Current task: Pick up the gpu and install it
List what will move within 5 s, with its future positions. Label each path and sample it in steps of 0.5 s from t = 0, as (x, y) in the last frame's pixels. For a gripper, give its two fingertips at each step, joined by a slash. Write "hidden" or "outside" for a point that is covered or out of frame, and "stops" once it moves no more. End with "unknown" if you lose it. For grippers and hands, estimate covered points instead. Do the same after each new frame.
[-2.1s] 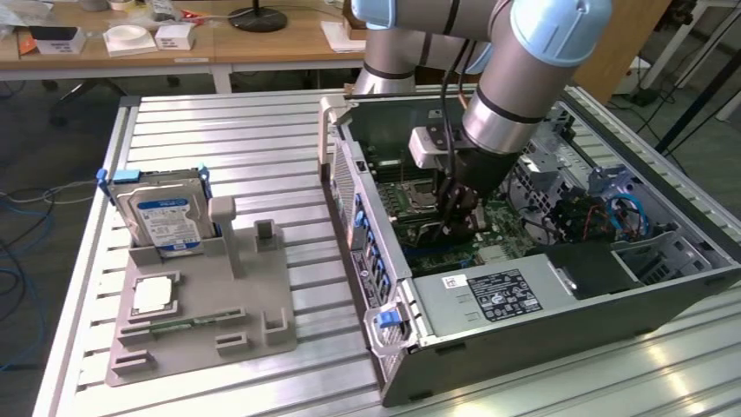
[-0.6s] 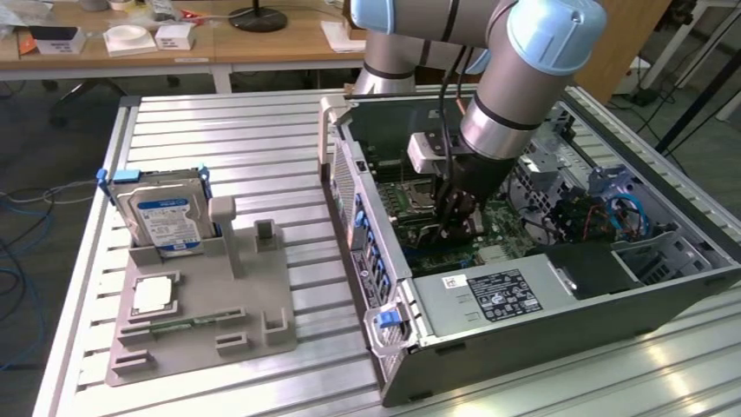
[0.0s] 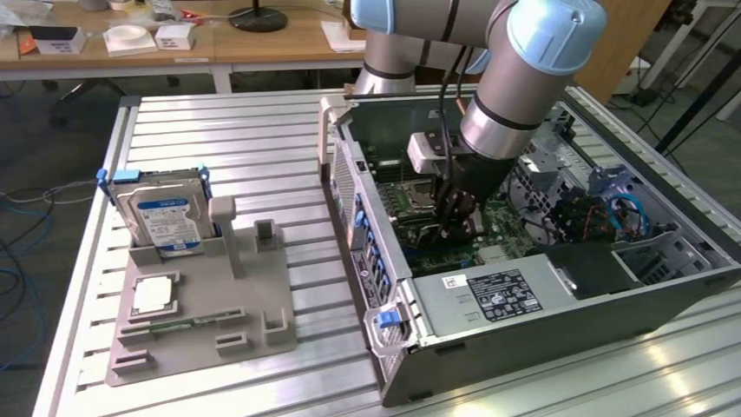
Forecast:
gripper: (433, 231)/(437, 241) (433, 231)/(437, 241) (433, 231)/(437, 241) (433, 231)/(437, 241) (432, 227)/(439, 245) (431, 220)/(442, 248) (435, 211)/(447, 241) (437, 209)/(447, 235) (438, 213)/(445, 229) (440, 208)/(443, 218) (442, 210)/(442, 211)

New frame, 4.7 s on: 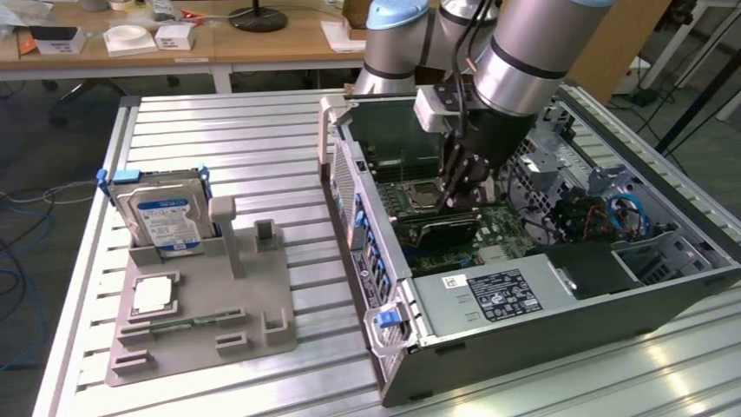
gripper: (441, 209)/(443, 213) (442, 210)/(442, 211) (442, 210)/(442, 211) (442, 211)/(442, 211) (440, 214)/(440, 215) (438, 218)/(438, 218) (436, 222)/(436, 222) (435, 224)/(435, 224) (434, 226)/(434, 226) (432, 227)/(432, 227) (431, 219)/(431, 219)

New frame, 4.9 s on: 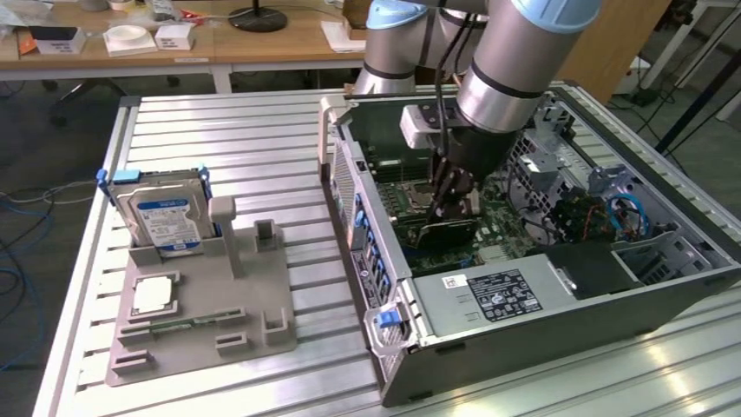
gripper: (432, 220)/(432, 220) (416, 220)/(417, 221) (401, 217)/(401, 218) (387, 214)/(387, 214) (385, 211)/(385, 212) (382, 209)/(382, 209) (383, 209)/(383, 209) (382, 210)/(382, 211) (381, 205)/(381, 206) stops

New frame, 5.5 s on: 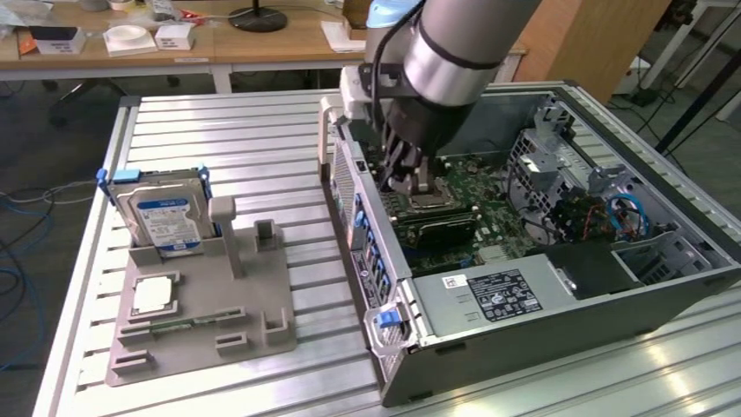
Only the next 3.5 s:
gripper: (386, 188)/(386, 188) (393, 174)/(393, 174) (396, 160)/(396, 161) (399, 146)/(399, 147) stops

